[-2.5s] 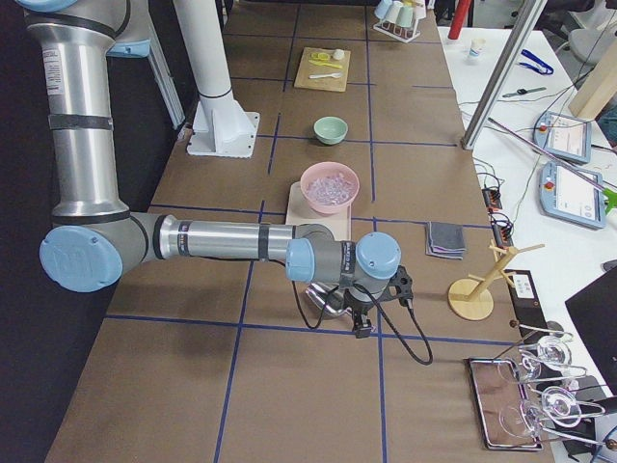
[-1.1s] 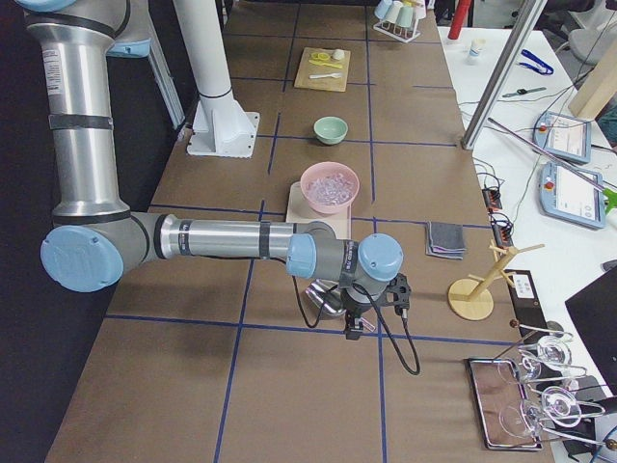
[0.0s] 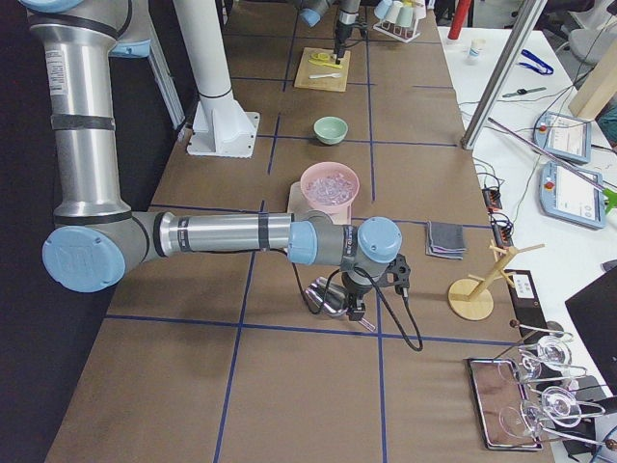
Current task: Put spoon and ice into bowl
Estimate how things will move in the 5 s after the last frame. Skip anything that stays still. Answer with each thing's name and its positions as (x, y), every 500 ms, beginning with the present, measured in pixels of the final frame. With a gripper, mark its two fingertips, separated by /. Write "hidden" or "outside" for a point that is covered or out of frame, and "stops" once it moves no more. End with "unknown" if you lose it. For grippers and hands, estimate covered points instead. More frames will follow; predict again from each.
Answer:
white spoon: (327, 76) (327, 76) (327, 76) (327, 76) (328, 81) (330, 88) (332, 94) (330, 105) (327, 115) (325, 126) (324, 128)
robot's left gripper: (331, 56)/(333, 65) (325, 67)/(326, 78) (324, 71)/(325, 81) (324, 75)/(325, 83) (324, 79)/(324, 81) (329, 82)/(329, 83) (332, 96)/(332, 98) (326, 115)/(325, 117) (324, 121)/(323, 122) (324, 118)/(322, 125) (336, 109)/(336, 117)
robot's right gripper: (348, 279)/(350, 312) (346, 278)/(348, 311) (346, 277)/(348, 310) (346, 275)/(348, 307) (346, 274)/(348, 307) (346, 274)/(349, 306) (346, 272)/(348, 305) (346, 269)/(349, 302) (346, 268)/(349, 300) (346, 267)/(349, 299) (355, 228)/(355, 258)

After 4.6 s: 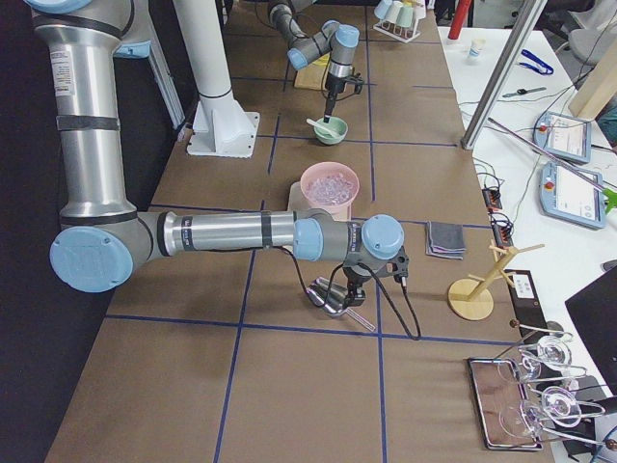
clear ice cube: (328, 193) hidden hidden hidden (328, 193) (328, 193) (328, 192) (329, 191) (333, 174) (339, 152) (331, 138)
robot's left gripper: (325, 116)/(323, 125) (342, 104)/(342, 112) (355, 90)/(356, 96) (356, 89)/(357, 94) (355, 89)/(357, 94) (355, 89)/(356, 94) (355, 88)/(356, 94) (355, 88)/(356, 94) (355, 88)/(356, 94) (354, 87)/(356, 92) (353, 83)/(354, 88)
robot's right gripper: (346, 265)/(349, 297) (355, 212)/(355, 241) (344, 171)/(345, 191) (334, 167)/(338, 185) (325, 174)/(330, 190) (323, 178)/(327, 193) (323, 181)/(327, 194) (326, 186)/(328, 194) (329, 186)/(330, 190) (338, 150)/(339, 154) (331, 133)/(330, 137)

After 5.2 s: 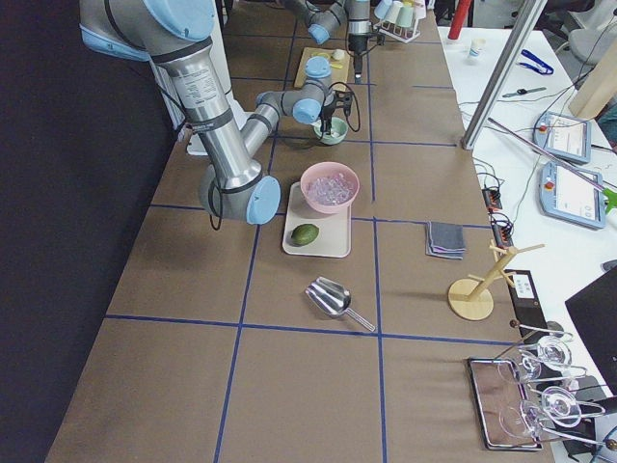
robot's left gripper: (353, 82)/(354, 87) (352, 82)/(353, 86) (352, 82)/(353, 86) (350, 72)/(351, 75) (355, 50)/(353, 53) (364, 28)/(360, 31) (368, 6)/(364, 12) outside outside outside outside
robot's right gripper: (329, 130)/(328, 135) (329, 122)/(328, 127) (332, 118)/(330, 129) (348, 116)/(344, 136) (364, 164)/(362, 190) (354, 242)/(359, 273) (355, 297)/(367, 331) (354, 303)/(366, 336) (355, 309)/(365, 343) (359, 300)/(370, 334) (359, 285)/(369, 317)

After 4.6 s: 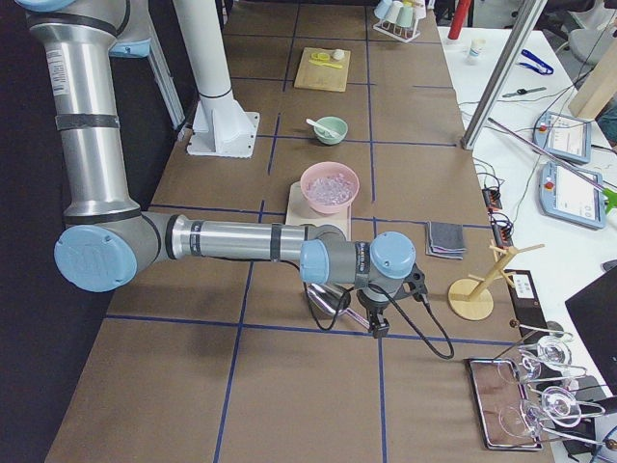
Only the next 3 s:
robot's right gripper: (360, 297)/(371, 330) (355, 283)/(365, 315) (336, 283)/(345, 316) (336, 282)/(345, 315) (337, 282)/(346, 314) (338, 279)/(348, 311) (338, 278)/(348, 310)

